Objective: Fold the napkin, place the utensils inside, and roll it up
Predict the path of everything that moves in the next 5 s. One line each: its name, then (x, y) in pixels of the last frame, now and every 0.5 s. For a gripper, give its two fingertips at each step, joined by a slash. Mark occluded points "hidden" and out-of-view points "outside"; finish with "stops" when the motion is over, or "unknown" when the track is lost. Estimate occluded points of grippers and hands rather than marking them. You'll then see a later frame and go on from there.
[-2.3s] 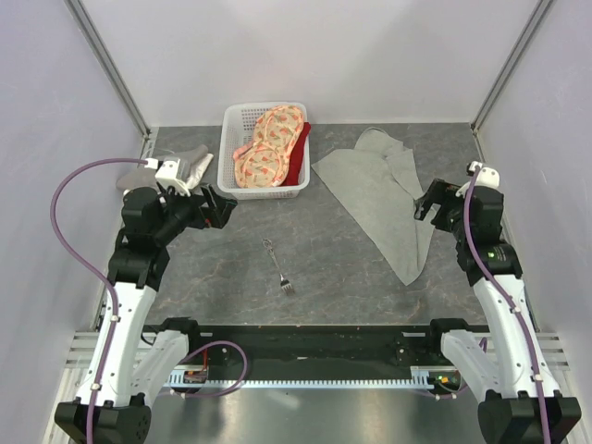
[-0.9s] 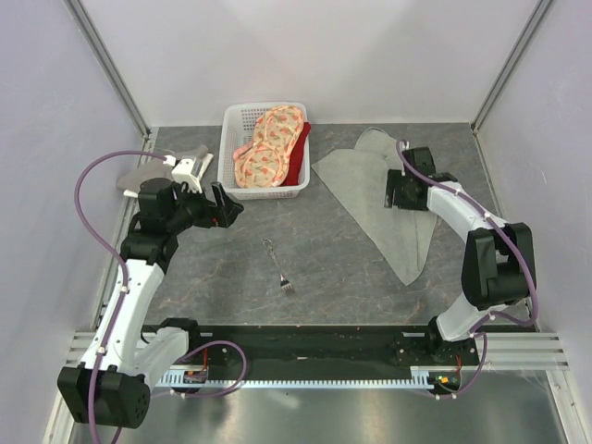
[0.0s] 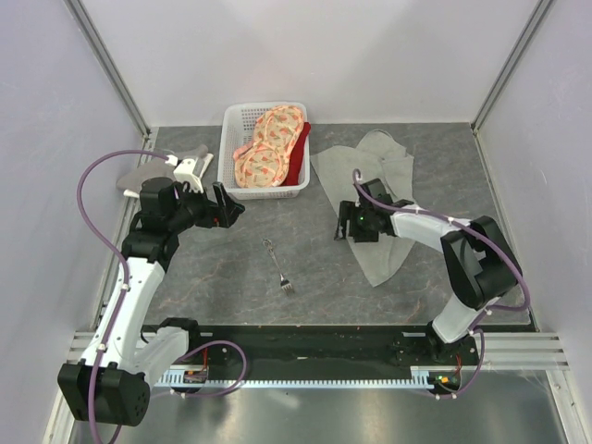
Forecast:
grey cloth napkin: (372, 198) (364, 203) (357, 208) (355, 209) (355, 209) (355, 210) (357, 209) (372, 206) (398, 201) (391, 224) (396, 220)
robot's left gripper: (218, 204)/(243, 207) (219, 205)/(244, 207) (239, 213)/(262, 218) (256, 224)/(277, 230) (285, 249)/(306, 257) (306, 285)/(326, 294) (315, 287)/(330, 294) (319, 288)/(319, 288) (338, 233)/(338, 233) (297, 152)/(297, 152) (301, 155)/(301, 155)
robot's right gripper: (335, 238)/(355, 240) (308, 233)/(328, 233) (365, 174)/(384, 176) (370, 172)/(385, 173) (377, 177)/(378, 177) (404, 186)/(405, 186) (414, 191)/(414, 191) (418, 189)/(419, 189) (458, 150)/(459, 151) (560, 122)/(562, 122) (551, 141)/(553, 141)

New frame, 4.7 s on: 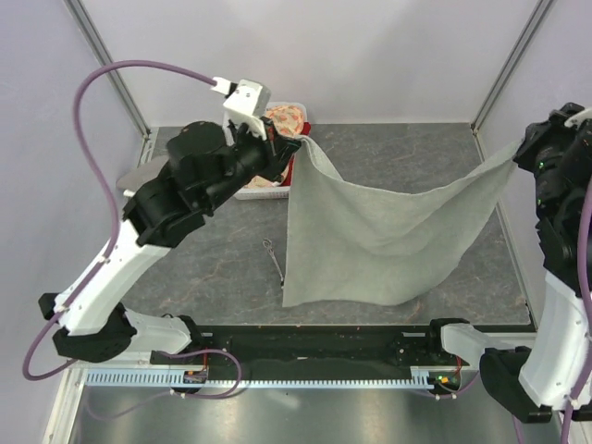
grey cloth napkin: (383, 237) (403, 213) (396, 227) (393, 211) (401, 217) (401, 217) (401, 217) (401, 217) (401, 217) (398, 219) (394, 223)
robot's left gripper: (301, 141)/(301, 141) (293, 157)/(293, 157) (318, 127)/(318, 127) (321, 124)/(335, 122) (334, 106)/(352, 110) (286, 131)/(311, 134) (227, 192)/(255, 193) (219, 197)/(248, 198) stops
robot's right gripper: (538, 125)/(539, 126) (575, 154)/(576, 155) (557, 132)/(558, 132) (489, 115)/(498, 118) (461, 126)/(490, 135) (374, 200)/(399, 201) (308, 257)/(321, 249) (306, 263)/(314, 257) (309, 268)/(316, 264) (309, 268)/(315, 265) (310, 268)/(310, 268)

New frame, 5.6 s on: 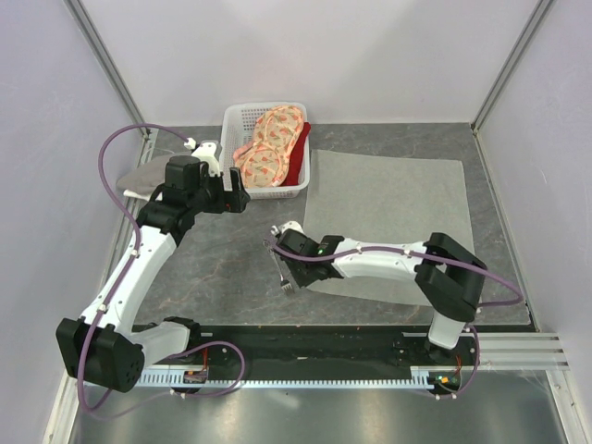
grey cloth napkin: (388, 228) (397, 222) (407, 213) (413, 206) (418, 205) (419, 204) (420, 204) (421, 204) (422, 204) (424, 203) (427, 202)
robot's right gripper: (302, 277)/(302, 277) (366, 224)/(366, 224) (402, 197)/(402, 197) (425, 173)/(425, 173) (445, 163)/(445, 163) (452, 157)/(452, 157) (455, 158)/(455, 158) (457, 159)/(457, 159) (461, 159)/(461, 159) (467, 156)/(467, 156) (474, 152)/(474, 152)

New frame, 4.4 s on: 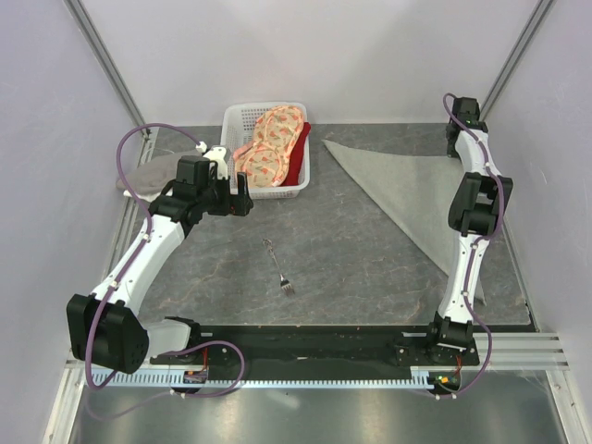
metal fork: (278, 266) (278, 266) (278, 266) (278, 266) (278, 266) (278, 266) (278, 266) (278, 266) (278, 268) (278, 267) (303, 278)
robot's right gripper: (465, 158)/(465, 158) (473, 152)/(473, 152) (467, 155)/(467, 155) (464, 154)/(465, 154) (449, 144)/(474, 146) (356, 183)/(380, 180) (270, 251)/(288, 241) (270, 260)/(278, 255) (274, 270)/(280, 266) (275, 269)/(275, 269) (300, 277)/(300, 277)

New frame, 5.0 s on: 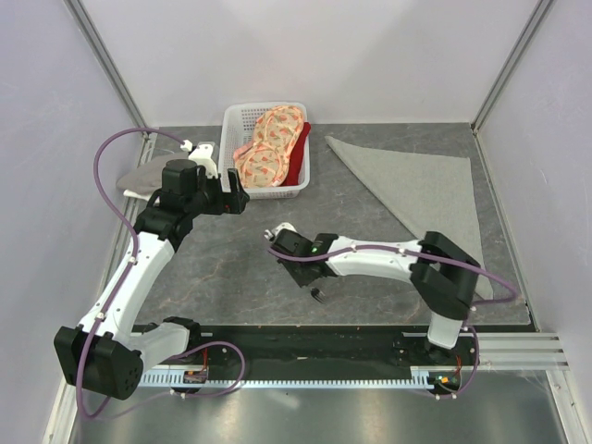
metal fork: (304, 278) (365, 226) (402, 198) (405, 201) stops
robot's right gripper: (303, 277)/(303, 277) (366, 221)/(366, 221) (402, 192)/(402, 192) (405, 200)/(405, 200) (404, 202)/(404, 202) (405, 205)/(405, 205) (406, 206)/(412, 201) (399, 183)/(408, 179) (361, 188)/(369, 183) (356, 176)/(364, 172) (354, 174)/(360, 171)

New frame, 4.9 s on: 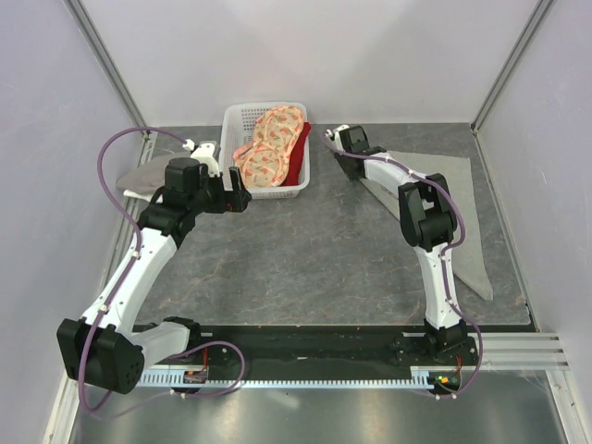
grey cloth napkin: (427, 203) (427, 203) (427, 203) (425, 207) (409, 217) (374, 230) (355, 239) stops
metal fork: (408, 204) (408, 204) (407, 205) hidden hidden hidden hidden (348, 262) stops
robot's left gripper: (221, 195)/(250, 196) (222, 195)/(250, 196) (223, 196)/(251, 196) (227, 196)/(254, 196) (229, 206)/(256, 203) (225, 206)/(252, 203) (204, 206)/(233, 201) (212, 252)/(235, 238) (223, 271)/(233, 257) (227, 270)/(233, 258) (229, 266)/(232, 258)
robot's right gripper: (354, 174)/(361, 170) (356, 173)/(357, 173) (356, 175)/(356, 175) (359, 197)/(359, 197) (347, 230)/(347, 230) (302, 258)/(302, 258) (281, 276)/(287, 270) (297, 258)/(310, 249) (325, 239)/(340, 232) (330, 236)/(345, 230) (331, 235)/(347, 229)

